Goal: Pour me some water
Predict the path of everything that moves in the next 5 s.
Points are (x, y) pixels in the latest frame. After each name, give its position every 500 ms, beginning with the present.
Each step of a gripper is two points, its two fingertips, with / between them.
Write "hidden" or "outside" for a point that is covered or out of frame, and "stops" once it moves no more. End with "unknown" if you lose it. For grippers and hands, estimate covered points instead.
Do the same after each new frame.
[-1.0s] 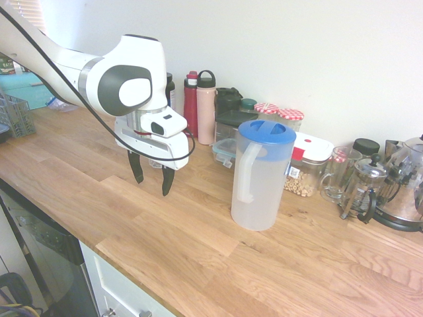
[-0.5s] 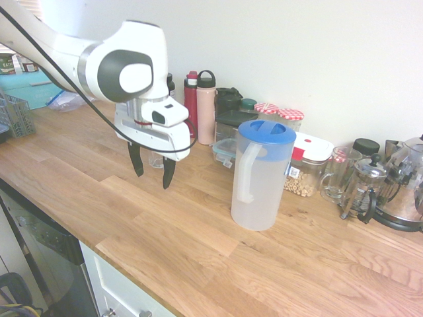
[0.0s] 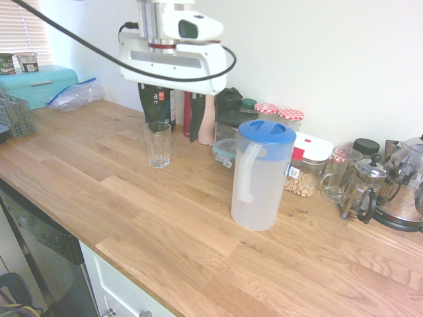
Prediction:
translucent pitcher with blue lid: (260, 174) (260, 174) (260, 174) (260, 174) (261, 173) (260, 171) (227, 137) (196, 125) (179, 125) (174, 126) (176, 134)
gripper: (195, 137)/(162, 128) (256, 151)/(217, 140) (271, 167)/(234, 156) (267, 173)/(236, 163) (259, 169)/(243, 164) (253, 167)/(250, 166) (241, 125)/(238, 125) (194, 107)/(191, 107) (181, 99)/(178, 100) (174, 98)/(171, 99) (173, 101)/(171, 103)

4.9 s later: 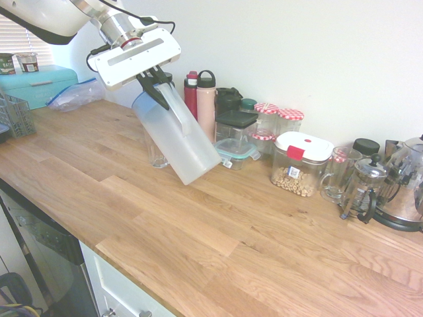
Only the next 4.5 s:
translucent pitcher with blue lid: (176, 133) (178, 137) (184, 138) (186, 137) (180, 119) (198, 103) (233, 141) (269, 169) (268, 181) (262, 188)
gripper: (173, 101)/(171, 103) (170, 106)/(168, 107) (177, 104)/(175, 106) (179, 103)/(177, 105) (179, 91)/(176, 92) (200, 70)/(197, 71) (231, 123)/(228, 123) (255, 160)/(252, 159) (255, 173)/(252, 171) (248, 180)/(245, 179)

